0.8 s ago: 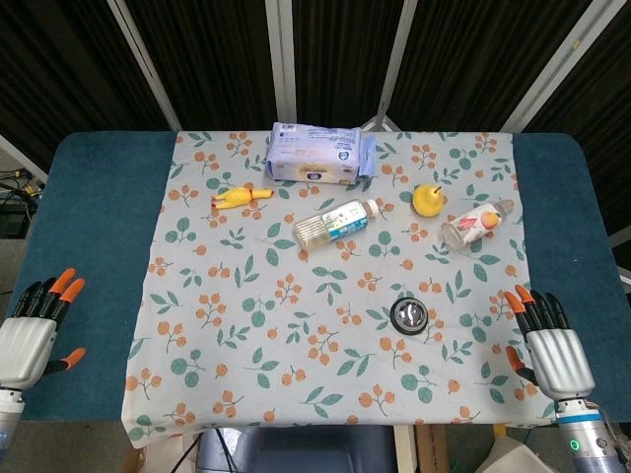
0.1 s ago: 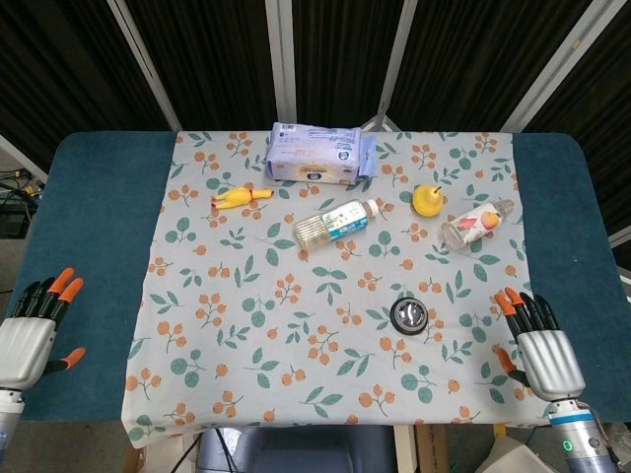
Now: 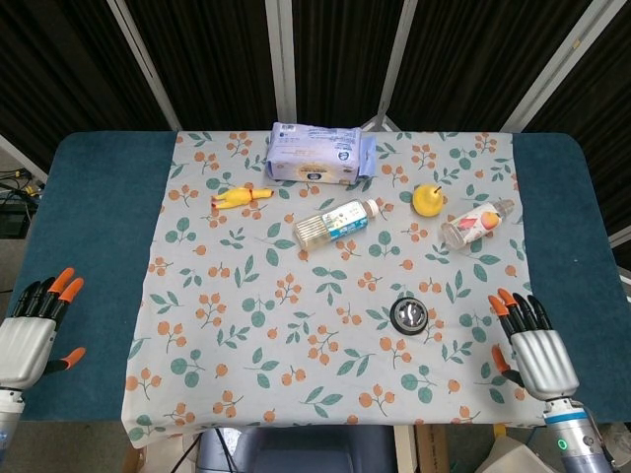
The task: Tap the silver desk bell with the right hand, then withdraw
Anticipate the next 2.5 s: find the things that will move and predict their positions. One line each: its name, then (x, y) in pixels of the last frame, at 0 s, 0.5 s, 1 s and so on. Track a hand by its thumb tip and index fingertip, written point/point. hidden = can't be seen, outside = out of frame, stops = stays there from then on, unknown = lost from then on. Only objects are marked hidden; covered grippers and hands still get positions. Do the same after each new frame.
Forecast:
right robot hand: (494, 346)/(490, 297) (464, 344)/(444, 301) (443, 349)/(421, 305) (436, 354)/(414, 310) (435, 353)/(414, 309) (467, 341)/(458, 289)

